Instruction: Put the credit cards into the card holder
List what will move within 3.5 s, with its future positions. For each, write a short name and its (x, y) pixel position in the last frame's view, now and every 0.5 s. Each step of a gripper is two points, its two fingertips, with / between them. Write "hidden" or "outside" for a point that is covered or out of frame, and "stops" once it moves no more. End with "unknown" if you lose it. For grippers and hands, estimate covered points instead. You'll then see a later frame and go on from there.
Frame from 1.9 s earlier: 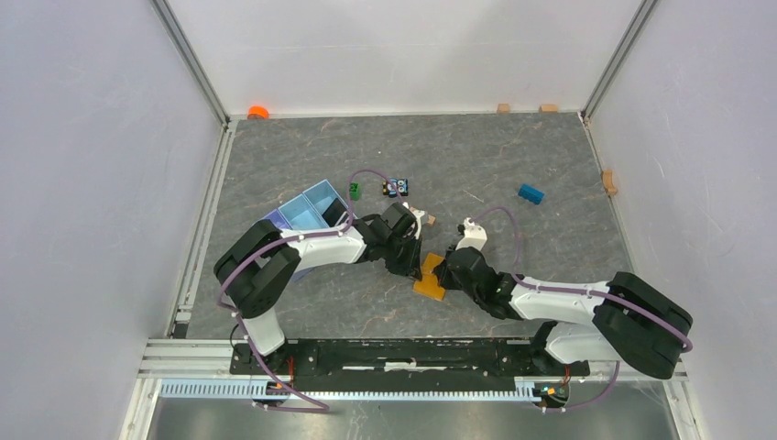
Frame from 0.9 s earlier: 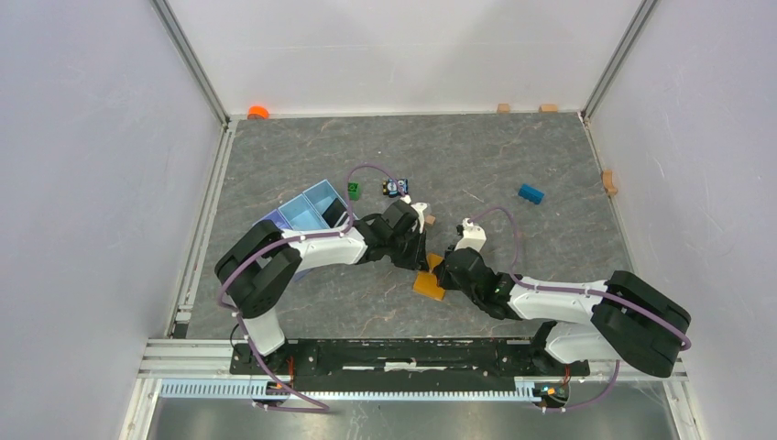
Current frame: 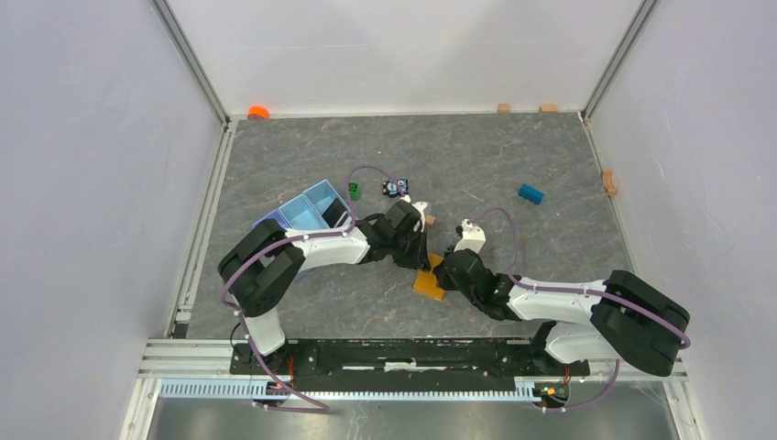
robot's left gripper: (429, 269)/(429, 269) (430, 270)/(430, 271) (432, 273)/(432, 273) (432, 275)/(432, 275) (433, 280)/(433, 280) (421, 278)/(430, 282) (357, 215)/(389, 215) (281, 207)/(315, 201)
robot's right gripper: (436, 270)/(436, 270) (436, 270)/(436, 270) (438, 271)/(438, 271) (440, 271)/(440, 271) (441, 272)/(441, 272) (456, 261)/(465, 261) (491, 238)/(519, 240) (513, 211)/(547, 212)

